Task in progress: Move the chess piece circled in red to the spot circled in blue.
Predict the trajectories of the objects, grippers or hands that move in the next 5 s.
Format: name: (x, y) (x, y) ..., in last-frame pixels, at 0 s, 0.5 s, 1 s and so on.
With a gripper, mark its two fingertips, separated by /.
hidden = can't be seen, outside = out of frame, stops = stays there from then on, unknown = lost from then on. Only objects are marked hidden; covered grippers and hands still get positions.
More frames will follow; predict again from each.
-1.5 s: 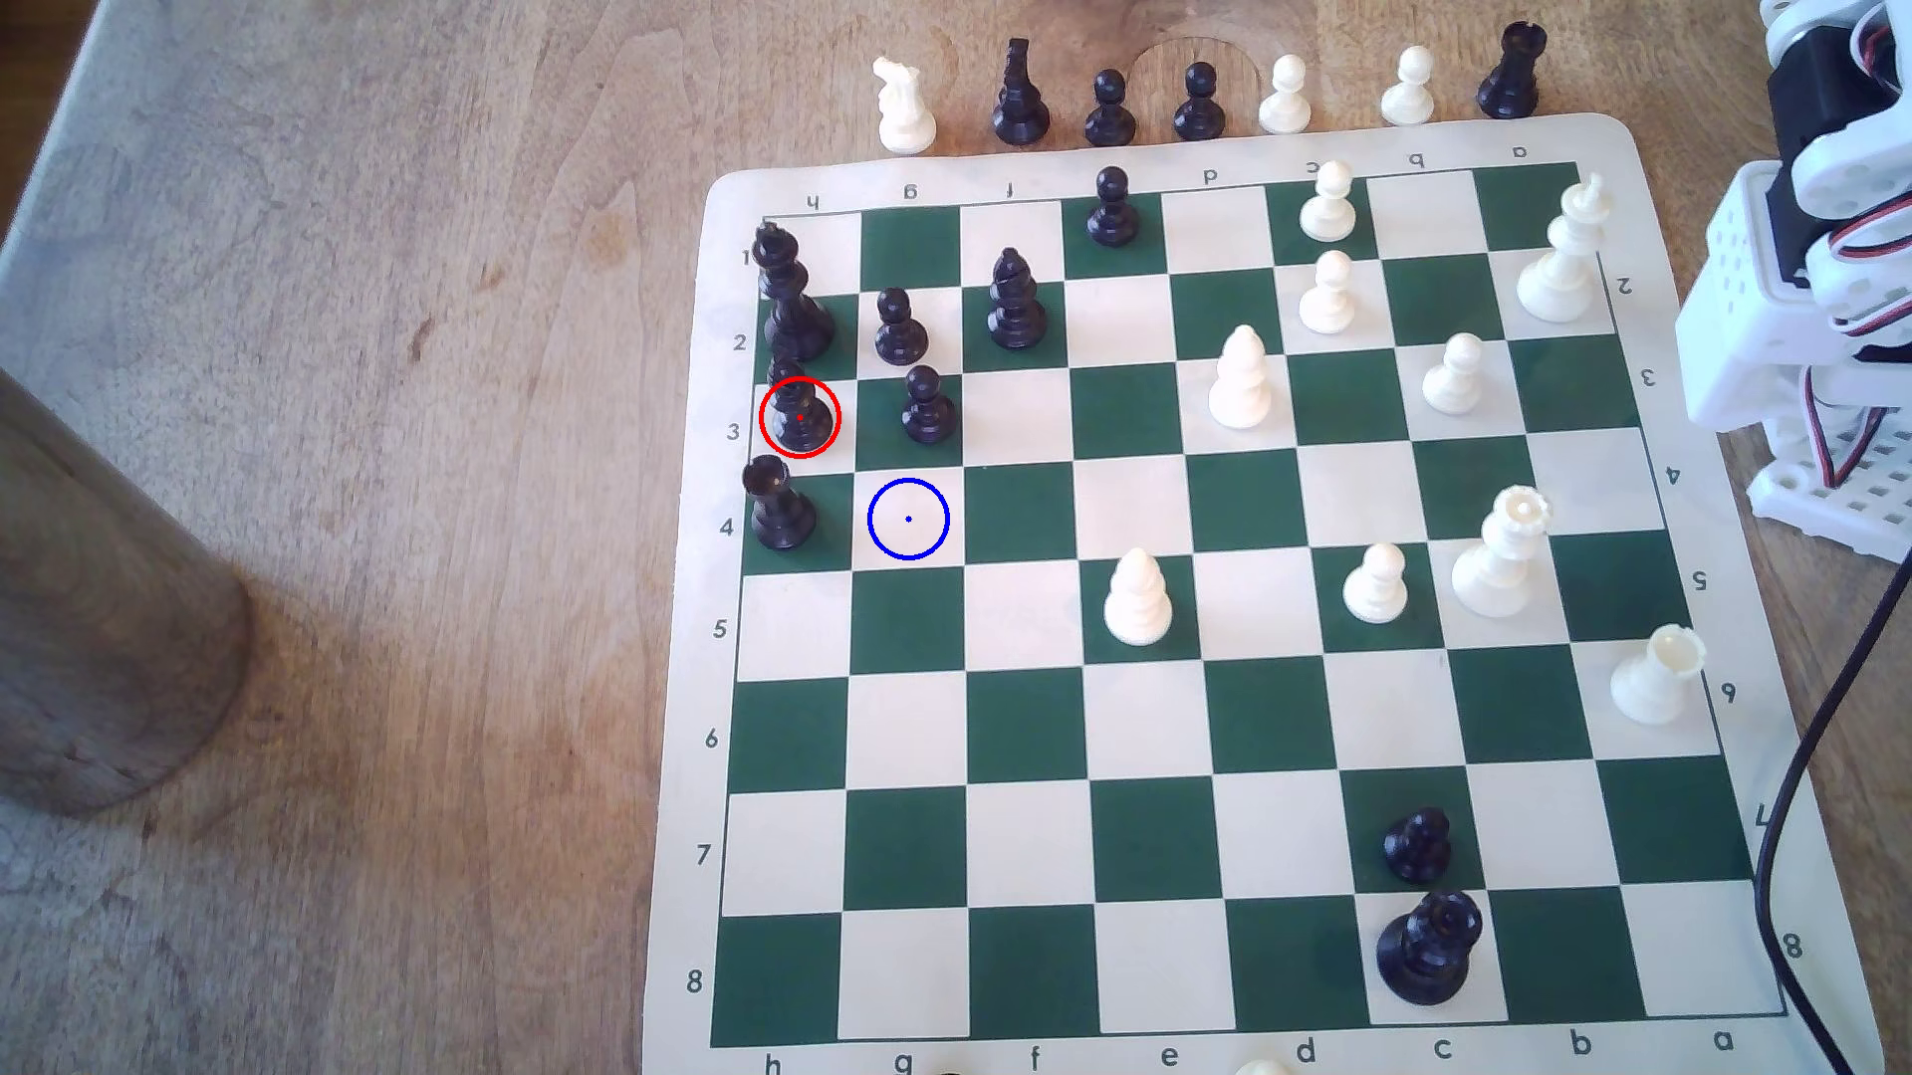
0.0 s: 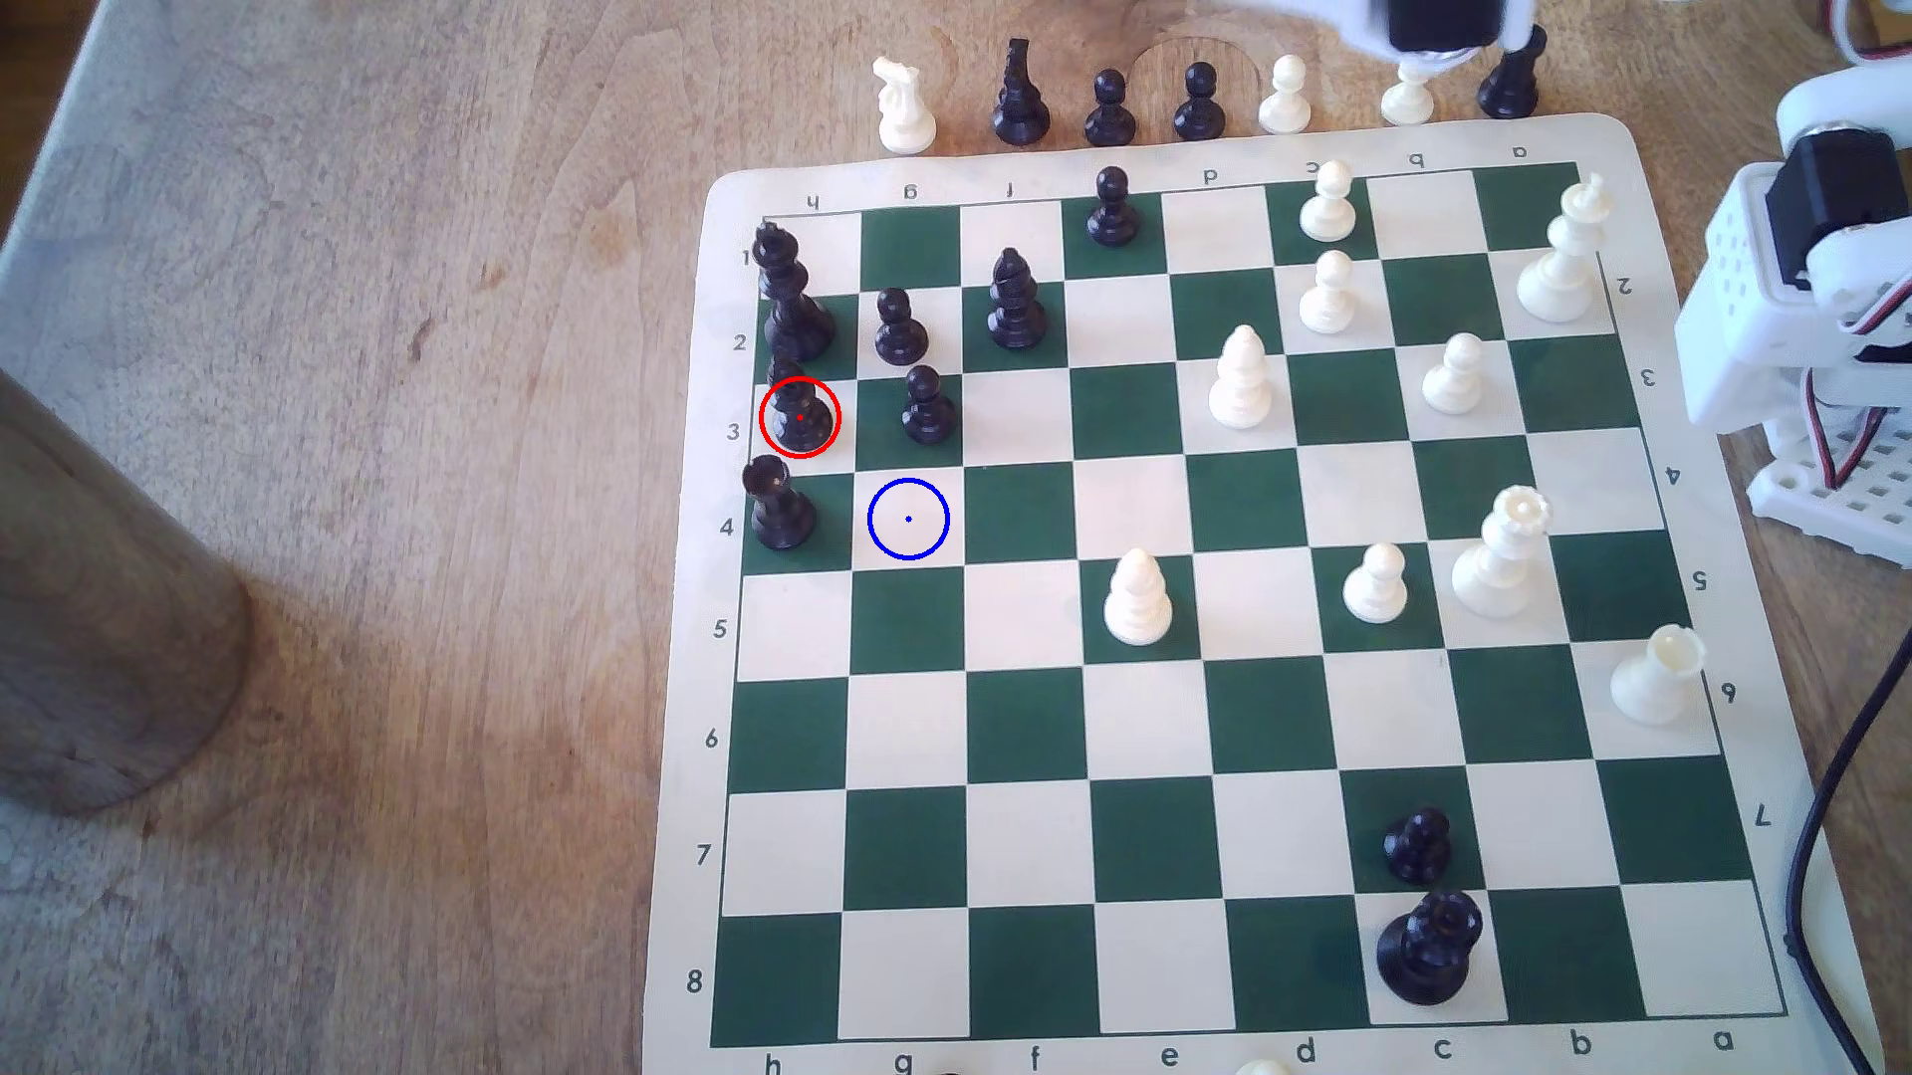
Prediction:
black chess pawn: (798, 409) (798, 409) (798, 409) (798, 409) (798, 409) (798, 409) (798, 409) (797, 409) (783, 384) (750, 311) (808, 385)
gripper: outside (948, 88)/(945, 107) (891, 180)/(883, 220) (879, 284)/(872, 330) (867, 318)/(863, 366) (799, 324)/(795, 374) (775, 355)/(771, 404) (776, 369)/(775, 389) (769, 340)/(766, 359) (739, 287)/(737, 309) (826, 439)/(827, 461)

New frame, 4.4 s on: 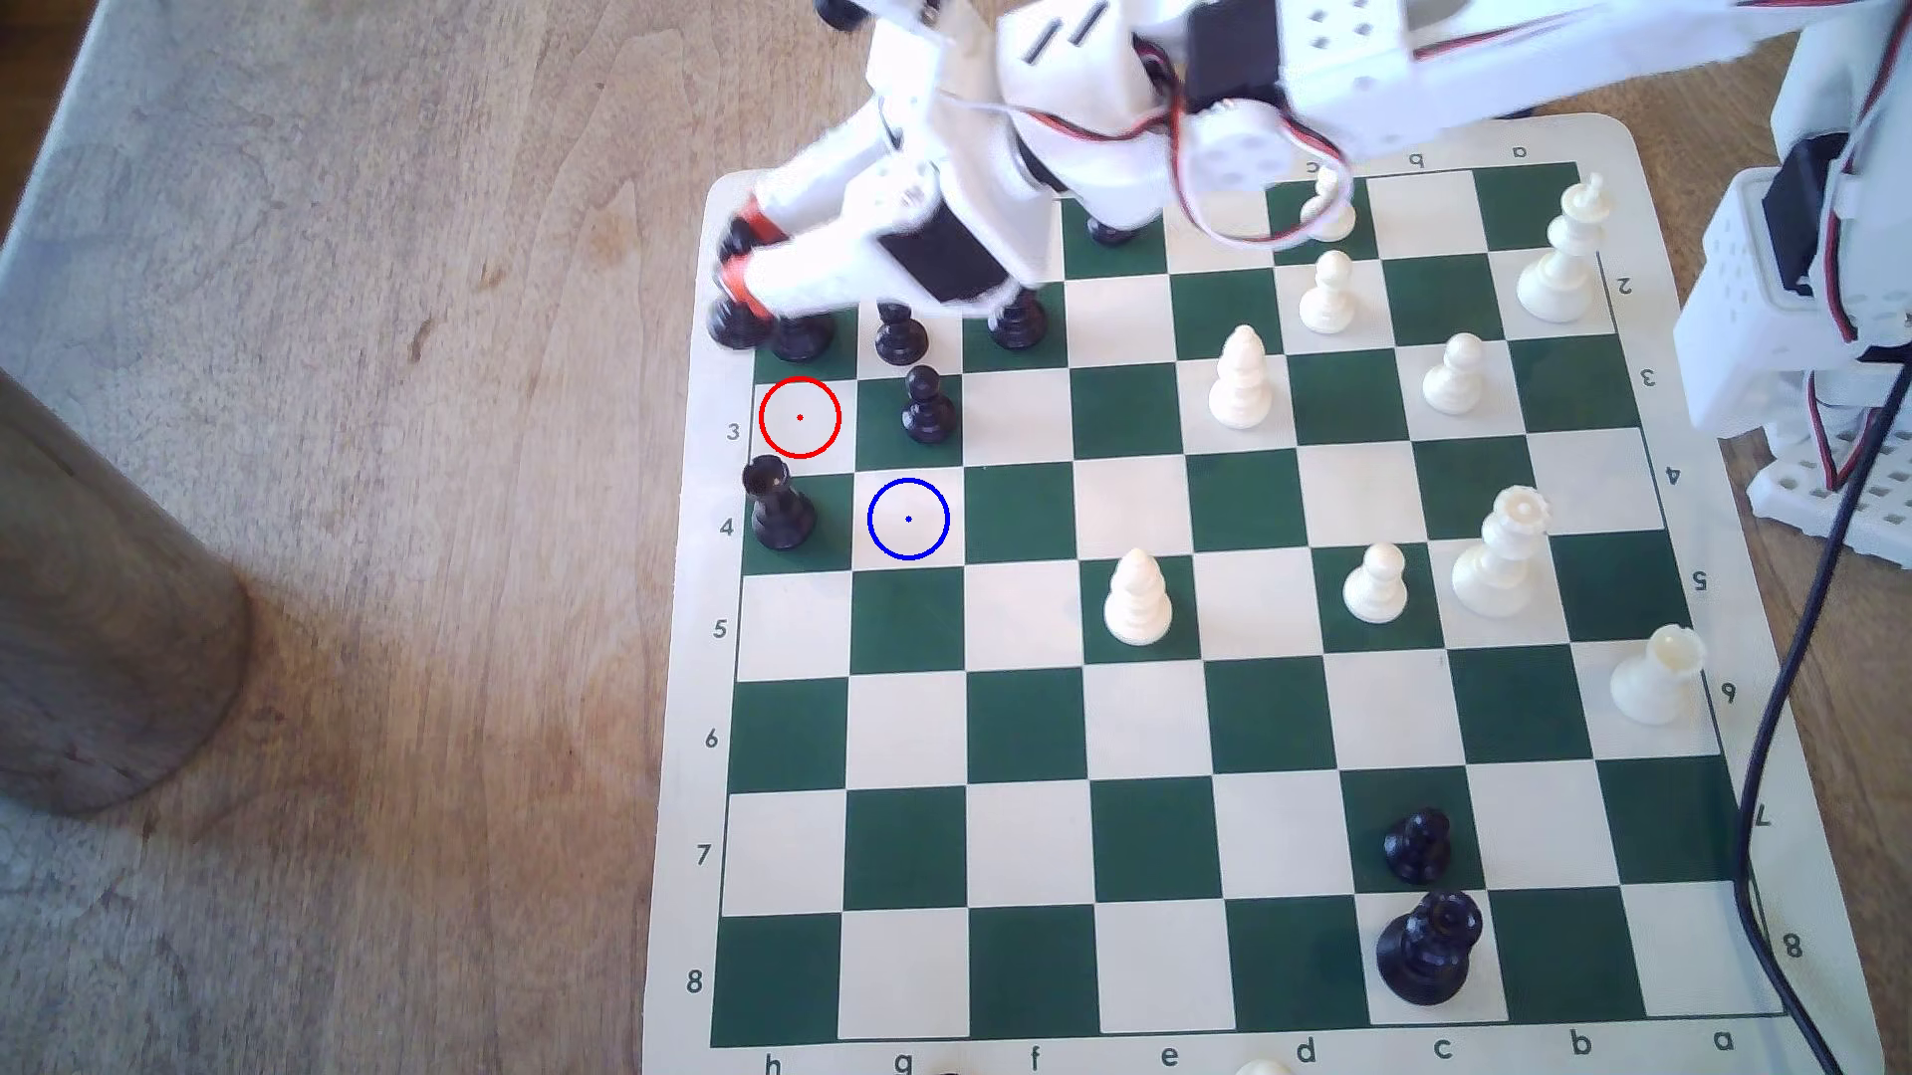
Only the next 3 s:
black chess pawn: (738, 296) (797, 370) (855, 445) (902, 505) stops
gripper: (723, 251)/(720, 273) (816, 419)/(817, 442) (851, 434)/(852, 455) (869, 470)/(870, 491) (871, 465)/(871, 486) (879, 467)/(882, 513) (956, 483)/(961, 535)

